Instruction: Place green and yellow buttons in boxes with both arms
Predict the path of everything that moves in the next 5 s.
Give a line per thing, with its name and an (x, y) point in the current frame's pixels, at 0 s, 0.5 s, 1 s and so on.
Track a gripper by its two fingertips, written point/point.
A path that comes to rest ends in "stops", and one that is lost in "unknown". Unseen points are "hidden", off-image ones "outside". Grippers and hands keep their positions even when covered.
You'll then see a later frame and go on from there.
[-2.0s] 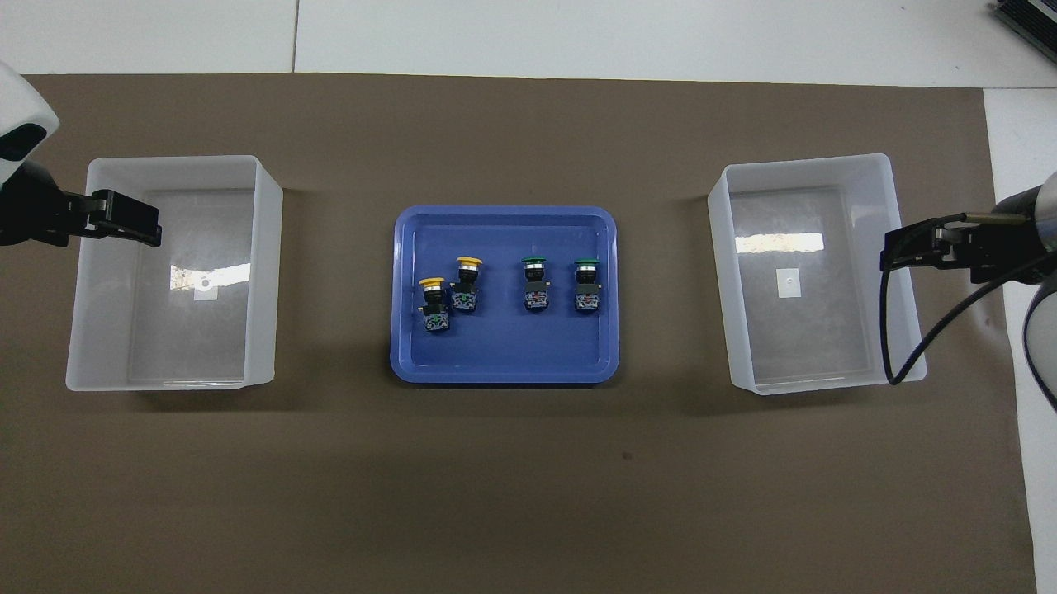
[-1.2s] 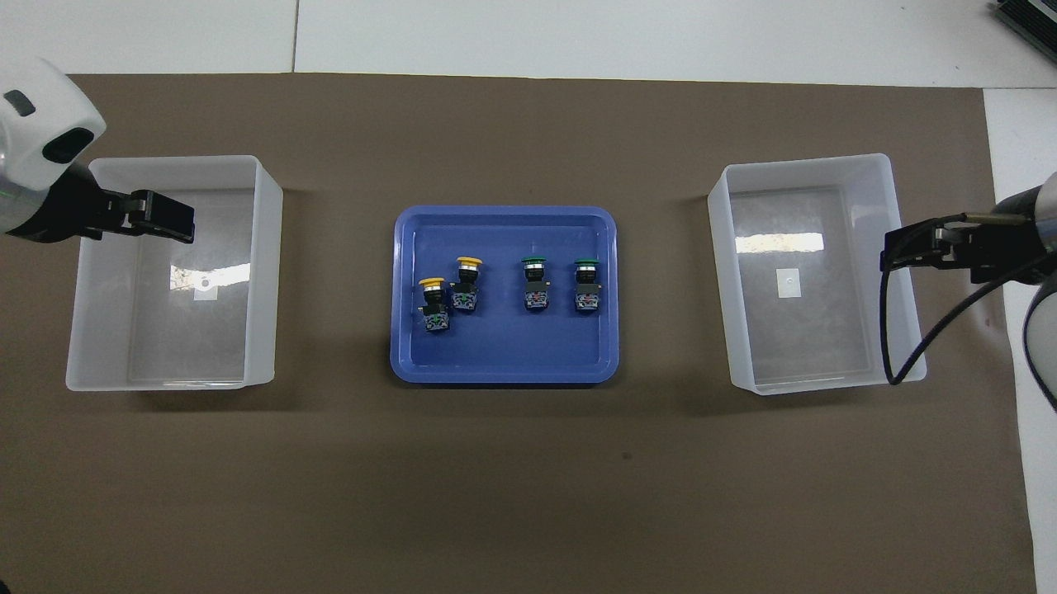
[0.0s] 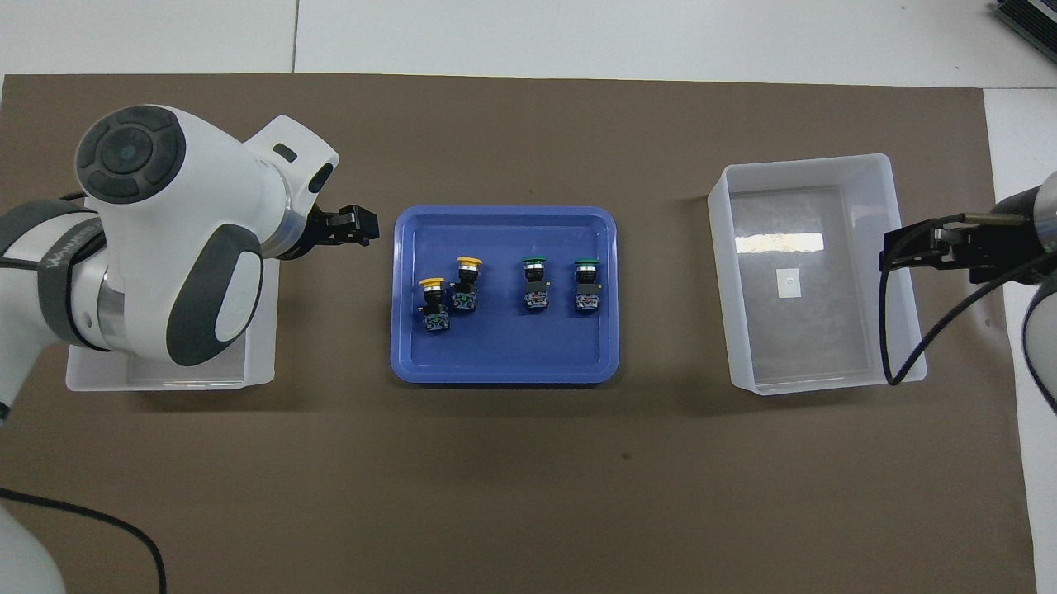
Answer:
yellow push button: (434, 305) (434, 305) (434, 305) (434, 305) (438, 305) (437, 300) (404, 265) (285, 225) (169, 230) (151, 248) (156, 250)
robot's left gripper: (362, 235)/(294, 246) (431, 245)/(371, 264) (451, 255)/(396, 272) (458, 274)/(410, 288) (449, 284)/(423, 292) (444, 285)/(425, 290) (420, 243)/(400, 250) (291, 196)/(269, 203) (174, 208)/(150, 210) (165, 230)/(144, 230) (166, 236)/(136, 236)
robot's right gripper: (974, 272)/(888, 262) (967, 267)/(880, 258) (967, 267)/(880, 259) (968, 268)/(881, 260) (967, 271)/(881, 263) (967, 273)/(880, 264) (967, 273)/(881, 265) (961, 256)/(875, 248) (862, 230)/(779, 234) (724, 236)/(655, 242) (646, 247)/(585, 252)

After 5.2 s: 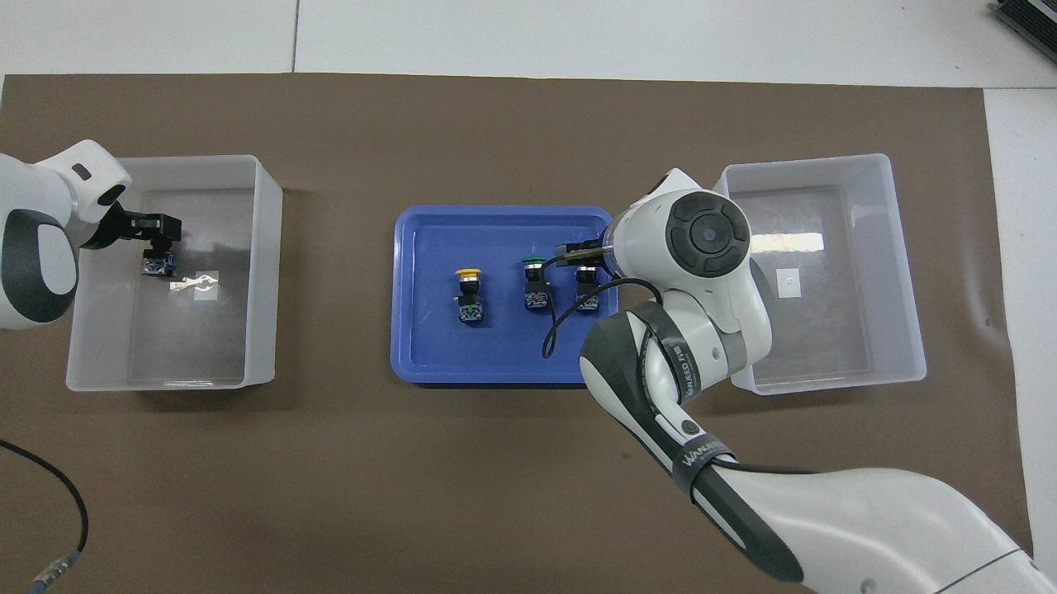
yellow push button: (469, 295) (469, 295) (469, 295) (469, 295) (469, 295) (469, 295) (470, 295) (472, 293) (447, 274) (322, 218) (205, 215)
green push button: (586, 285) (586, 285) (586, 285) (585, 281) (673, 247) (749, 250) (807, 256) (795, 259) stops
robot's left gripper: (172, 230)/(125, 230) (167, 203)/(121, 199) (315, 200)/(271, 204) (422, 220)/(381, 227) (464, 255)/(426, 260) (487, 271)/(451, 277) (481, 278)/(452, 284) (480, 280)/(462, 284) (460, 255)/(441, 261) (333, 192)/(311, 201) (211, 190)/(188, 195)
robot's right gripper: (634, 252)/(575, 256) (611, 262)/(556, 267) (601, 265)/(561, 269) (591, 266)/(572, 268) (681, 227)/(660, 226) (790, 224)/(768, 225) (816, 238)/(796, 239) (812, 244)/(783, 244) (859, 217)/(797, 216) (912, 232)/(837, 231) (946, 233)/(864, 231)

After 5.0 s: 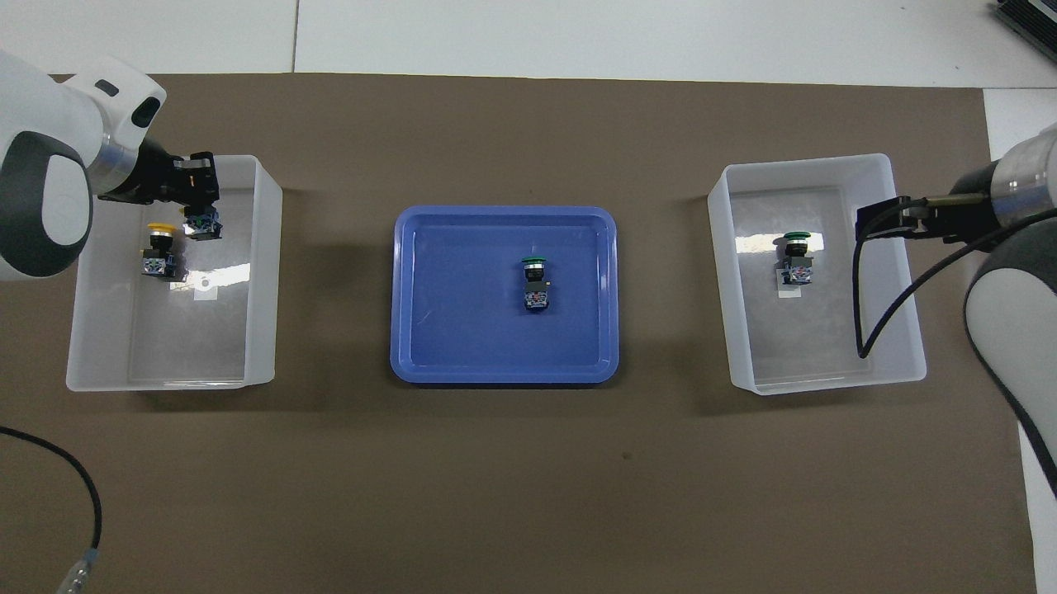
yellow push button: (200, 214) (198, 231) (209, 239) stops
green push button: (535, 284) (535, 284) (535, 284) (535, 284) hidden hidden hidden (767, 228) (832, 251) (838, 263) (825, 261)
robot's left gripper: (208, 191)/(185, 196) (208, 211)/(187, 214) (214, 220)/(189, 223) (204, 198)/(168, 201) (186, 195)/(145, 198) (146, 208)/(98, 210) (123, 227)/(70, 223) (143, 267)/(94, 261) (171, 269)/(126, 263) (196, 244)/(152, 245) (197, 241)/(119, 242)
robot's right gripper: (947, 233)/(864, 232) (852, 219)/(773, 221) (686, 225)/(618, 229) (608, 234)/(546, 239) (565, 263)/(509, 270) (552, 268)/(528, 271) (642, 214)/(620, 215) (790, 206)/(767, 209) (851, 247)/(829, 251) (847, 250)/(826, 253) (854, 245)/(810, 251)

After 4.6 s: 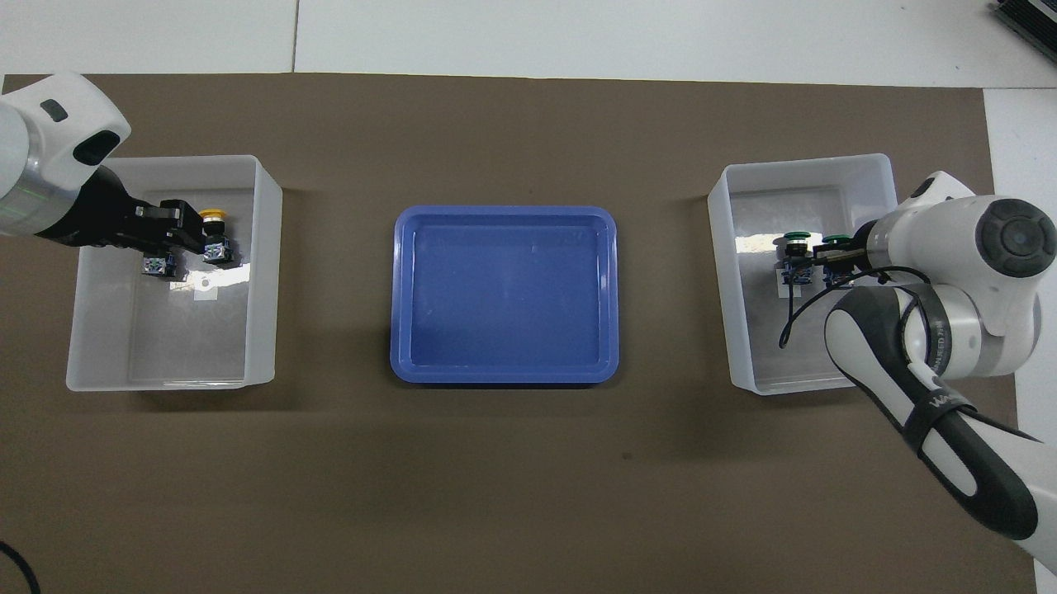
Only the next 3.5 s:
robot's left gripper: (198, 242)/(153, 244) (196, 241)/(115, 242) (155, 246)/(72, 241) (117, 251)/(32, 244) (130, 242)/(45, 239) (130, 242)/(44, 239) (123, 239)/(36, 235) (122, 242)/(35, 238)
robot's right gripper: (845, 250)/(825, 253) (859, 241)/(807, 248) (886, 236)/(818, 242) (898, 256)/(822, 261) (962, 240)/(875, 243) (974, 238)/(885, 241) (948, 251)/(858, 256) (950, 266)/(860, 270)

